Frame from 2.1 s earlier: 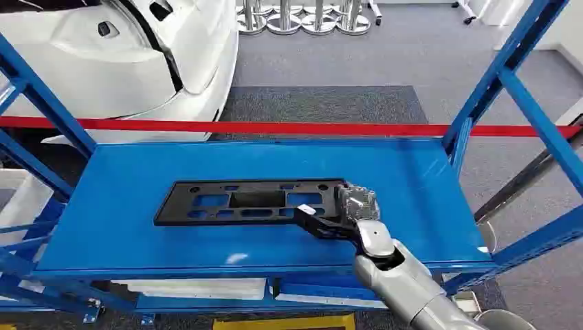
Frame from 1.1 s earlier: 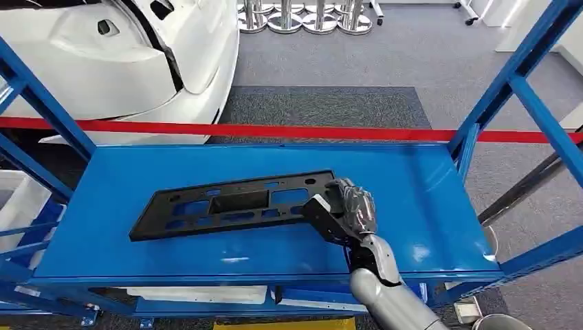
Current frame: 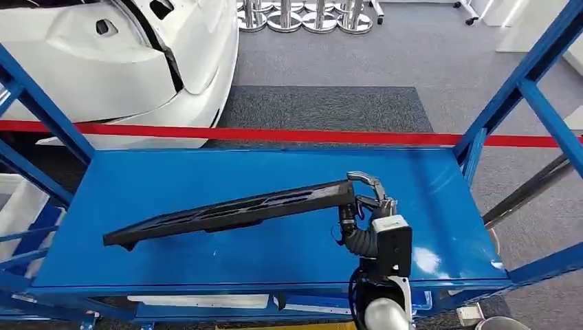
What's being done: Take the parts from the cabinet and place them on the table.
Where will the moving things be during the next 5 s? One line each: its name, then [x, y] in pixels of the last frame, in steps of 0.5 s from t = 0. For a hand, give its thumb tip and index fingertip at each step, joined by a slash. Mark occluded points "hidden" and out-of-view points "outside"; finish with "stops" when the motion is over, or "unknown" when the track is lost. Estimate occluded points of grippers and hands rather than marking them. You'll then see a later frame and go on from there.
black plastic license plate holder: [235, 213] [235, 220] [241, 218] [239, 218] [238, 221] [237, 224] [264, 211] [278, 193] [302, 191] [326, 190] [339, 197]
right robot hand: [345, 202]/[347, 175] [350, 209]/[353, 182] [346, 215]/[347, 189] [342, 219]/[341, 193] [339, 223]/[338, 201] [334, 232]/[337, 214] [352, 190]/[355, 165] [367, 165]/[365, 138] [386, 161]/[391, 130] [404, 157]/[416, 122] [412, 157]/[426, 117]

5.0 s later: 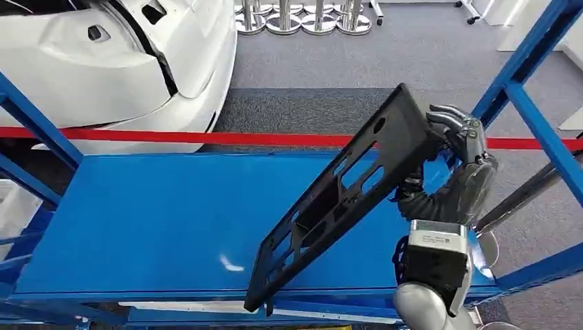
black plastic license plate holder: [339, 197] [244, 225] [223, 248] [239, 258] [240, 258] [239, 247] [229, 250] stops
right robot hand: [412, 157]/[426, 117] [337, 183]/[337, 158] [323, 243]/[326, 226] [334, 254]/[340, 232] [336, 254]/[342, 232] [332, 251]/[337, 228] [323, 250]/[328, 228] [322, 250]/[326, 228] [323, 252]/[327, 230] [323, 253]/[328, 229] [323, 254]/[331, 219]

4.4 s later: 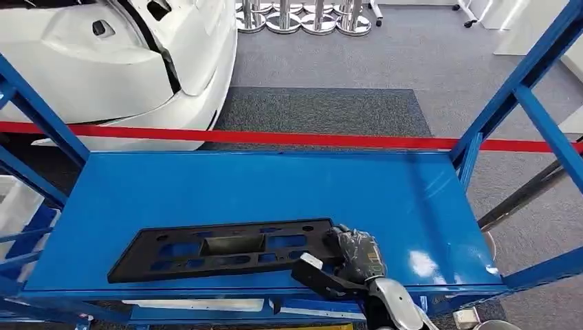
black plastic license plate holder: [228, 250] [226, 250] [224, 250] [220, 251] [231, 253] [219, 253] [226, 252] [218, 248] [225, 242] [237, 236] [246, 233]
right robot hand: [323, 253]/[328, 231] [323, 254]/[330, 221] [323, 255]/[333, 211] [322, 256]/[332, 205] [322, 257]/[332, 206] [322, 256]/[333, 204] [292, 260]/[295, 209] [254, 259]/[254, 210] [245, 252]/[245, 208] [252, 249]/[254, 208] [260, 249]/[262, 210]

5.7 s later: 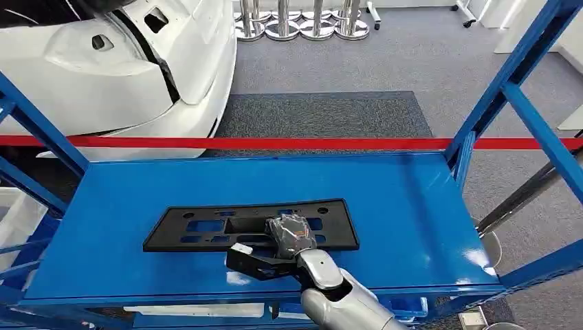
black plastic license plate holder: [252, 227] [258, 224] [258, 225] [285, 198] [344, 131] [374, 95] [358, 106] [342, 116] [324, 134] [335, 153] [343, 158]
right robot hand: [266, 245]/[268, 221] [270, 241]/[273, 218] [271, 242]/[274, 218] [297, 224]/[302, 202] [353, 183]/[365, 163] [389, 167]/[404, 148] [393, 190]/[408, 166] [397, 212]/[411, 184] [389, 232]/[399, 203] [386, 247]/[395, 220] [388, 249]/[398, 224]

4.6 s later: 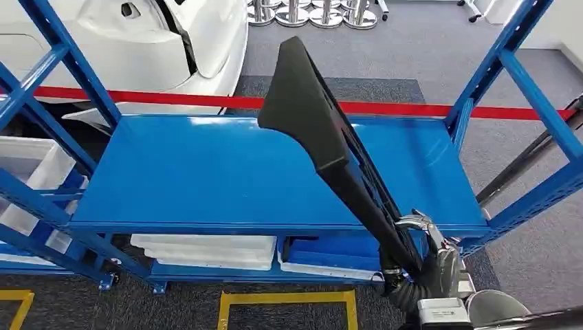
black plastic license plate holder: [339, 157] [343, 158] [349, 162] [349, 167] [350, 169] [351, 171] [348, 176] [341, 184] [334, 191] [332, 198] [336, 196]
right robot hand: [386, 250]/[395, 223] [388, 249]/[398, 224] [391, 252]/[401, 227] [392, 253]/[401, 229] [392, 253]/[401, 229] [392, 253]/[402, 229] [389, 256]/[397, 232] [382, 260]/[390, 238] [376, 264]/[383, 243] stops

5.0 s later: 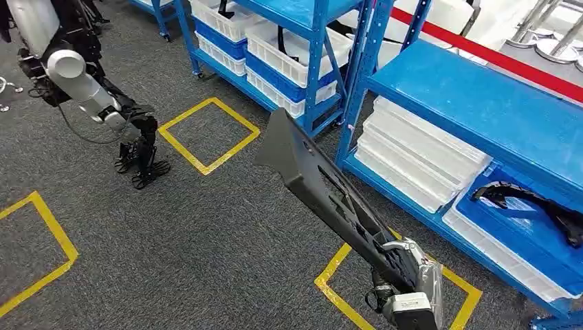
black plastic license plate holder: [336, 196] [333, 198] [318, 195] [303, 191] [297, 190] [288, 187] [286, 188] [283, 190] [287, 189] [290, 198] [296, 208]
right robot hand: [377, 267]/[383, 246] [374, 265]/[380, 245] [364, 261]/[368, 240] [354, 257]/[357, 234] [353, 256]/[355, 233] [347, 256]/[350, 232] [345, 257]/[348, 232] [343, 257]/[345, 232] [343, 256]/[346, 231] [343, 253]/[347, 231] [343, 249]/[348, 231]

